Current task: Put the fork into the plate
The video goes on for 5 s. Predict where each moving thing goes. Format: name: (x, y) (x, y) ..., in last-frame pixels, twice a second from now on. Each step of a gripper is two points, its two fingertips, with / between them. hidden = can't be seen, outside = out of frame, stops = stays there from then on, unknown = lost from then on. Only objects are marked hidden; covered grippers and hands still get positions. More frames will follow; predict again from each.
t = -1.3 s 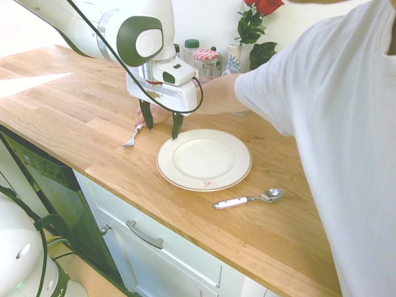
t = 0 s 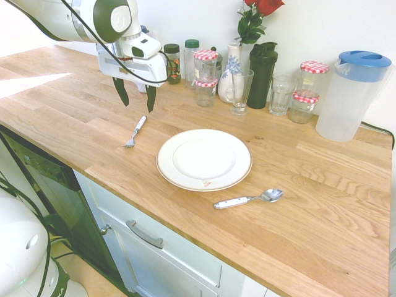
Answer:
white-handled fork: (136, 132) (136, 132) (136, 132) (136, 132) (135, 131) (134, 128) (142, 127) (162, 135) (182, 144) (192, 147) (192, 147)
gripper: (150, 109)/(129, 103) (149, 118)/(128, 113) (149, 123)/(128, 118) (146, 125)/(134, 122) (142, 123)/(138, 122) (144, 119)/(144, 119) (153, 114)/(152, 113) (177, 124)/(176, 123) (198, 133)/(197, 133) (210, 137)/(209, 137) (208, 137)/(208, 137)

